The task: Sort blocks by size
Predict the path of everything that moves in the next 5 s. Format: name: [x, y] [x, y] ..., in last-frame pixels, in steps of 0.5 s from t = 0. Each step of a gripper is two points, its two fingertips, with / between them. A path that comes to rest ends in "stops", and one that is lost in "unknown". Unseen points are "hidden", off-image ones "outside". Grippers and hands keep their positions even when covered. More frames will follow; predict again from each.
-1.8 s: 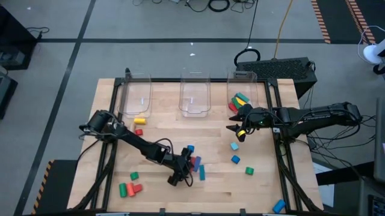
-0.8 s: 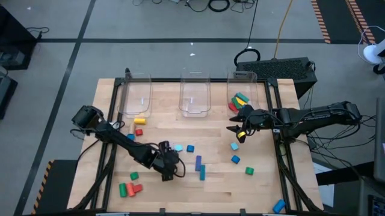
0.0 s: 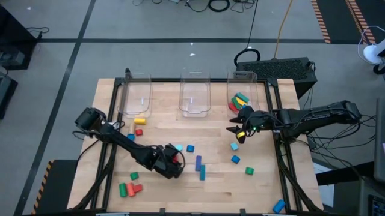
long red block: [175, 160] [175, 160] [175, 160] [176, 161] hidden [195, 154] [200, 154] [203, 155] [207, 151] [218, 128] [229, 104]
robot's left gripper: [175, 157]/[182, 164] [174, 155]/[180, 163] [172, 155]/[179, 162] [173, 157]/[177, 162] [179, 154]/[180, 157] [193, 153]/[194, 157] [201, 152]/[202, 155] [204, 154]/[204, 157] [204, 154]/[204, 158] [196, 139]/[197, 145] [194, 138]/[195, 145]
robot's right gripper: [227, 128]/[230, 122] [225, 133]/[228, 126] [225, 132]/[228, 125] [225, 132]/[228, 125] [218, 142]/[220, 133] [211, 159]/[209, 150] [206, 159]/[204, 150] [205, 157]/[203, 150] [204, 157]/[204, 155] [211, 138]/[211, 136] [232, 107]/[233, 105]

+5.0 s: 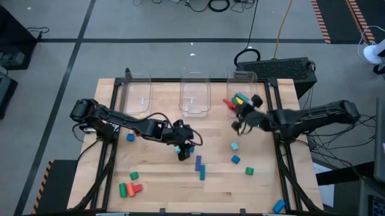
long purple block: [198, 163] [198, 163] [198, 163] [198, 163] [198, 163] hidden hidden hidden [210, 151] [213, 146] [215, 145]
robot's left gripper: [194, 138]/[195, 145] [193, 144]/[193, 151] [193, 148]/[193, 155] [198, 156]/[196, 163] [199, 156]/[194, 160] [201, 159]/[195, 162] [196, 159]/[191, 163] [195, 157]/[194, 160] [206, 145]/[205, 150] [208, 141]/[208, 146] [211, 140]/[210, 145]
robot's right gripper: [232, 107]/[233, 105] [239, 100]/[240, 99] [237, 102]/[241, 99] [233, 109]/[237, 105] [231, 124]/[233, 119] [231, 126]/[233, 121] [231, 125]/[233, 119] [229, 125]/[232, 119] [225, 144]/[226, 137] [217, 151]/[217, 141] [215, 148]/[216, 138]

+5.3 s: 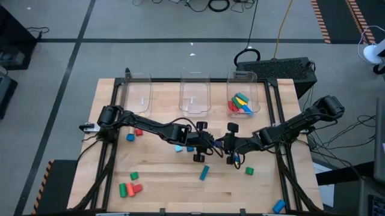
long purple block: [216, 144] [218, 141] [221, 130] [240, 101] [242, 101] [240, 114] stops
robot's left gripper: [212, 140]/[212, 145] [211, 139]/[211, 144] [209, 134]/[210, 144] [208, 134]/[210, 144] [208, 140]/[209, 151] [206, 147]/[210, 156] [201, 160]/[207, 168] [202, 165]/[208, 173] [195, 162]/[200, 170] [194, 161]/[197, 168] [197, 163]/[198, 167]
robot's right gripper: [215, 146]/[216, 141] [216, 141]/[216, 138] [221, 131]/[222, 128] [240, 103]/[242, 101] [242, 100]/[245, 97] [239, 100]/[243, 97] [241, 98]/[245, 94] [239, 105]/[243, 101] [240, 109]/[245, 104] [234, 110]/[238, 105] [232, 121]/[234, 115]

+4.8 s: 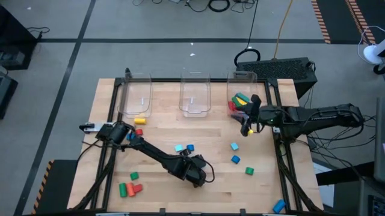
long teal block: hidden hidden hidden [212, 157] [214, 155] [216, 154] [218, 153] [228, 121] [237, 98] [240, 95] [237, 98]
robot's left gripper: [195, 163]/[197, 166] [199, 160]/[200, 164] [207, 159]/[208, 163] [213, 155]/[213, 159] [216, 154]/[216, 158] [216, 154]/[217, 158] [214, 149]/[216, 155] [188, 119]/[191, 126] [172, 123]/[176, 130] [162, 122]/[166, 129] [151, 126]/[155, 132]
robot's right gripper: [231, 115]/[233, 109] [234, 133]/[235, 126] [227, 148]/[226, 141] [222, 156]/[221, 150] [219, 158]/[217, 152] [216, 156]/[216, 153] [216, 152]/[216, 150] [229, 120]/[229, 119] [239, 100]/[240, 99] [241, 97]/[242, 96] [238, 98]/[242, 95]

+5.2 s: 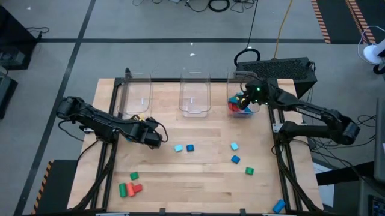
robot's left gripper: [147, 127]/[151, 132] [134, 125]/[140, 129] [140, 128]/[143, 134] [144, 130]/[146, 136] [167, 128]/[171, 134] [177, 121]/[180, 127] [184, 128]/[187, 134] stops
robot's right gripper: [238, 96]/[243, 93] [235, 102]/[238, 98] [232, 107]/[235, 103] [230, 110]/[233, 105] [228, 135]/[229, 129] [231, 146]/[233, 142] [237, 150]/[239, 144] [234, 149]/[238, 145] [232, 148]/[236, 144] [236, 148]/[237, 141] [235, 149]/[232, 140]

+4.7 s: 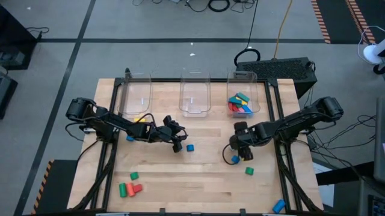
robot's left gripper: [186, 128]/[188, 135] [186, 128]/[188, 135] [186, 128]/[188, 135] [186, 128]/[188, 135] [185, 130]/[187, 136] [183, 133]/[186, 139] [180, 132]/[183, 138] [178, 131]/[181, 137] [178, 133]/[181, 139] stops
robot's right gripper: [237, 148]/[235, 139] [234, 152]/[231, 143] [234, 151]/[232, 146] [229, 150]/[228, 145] [215, 141]/[215, 136] [209, 125]/[209, 121] [205, 108]/[206, 103] [200, 94]/[201, 90] [194, 96]/[195, 92] [194, 100]/[195, 96] [193, 98]/[195, 91]

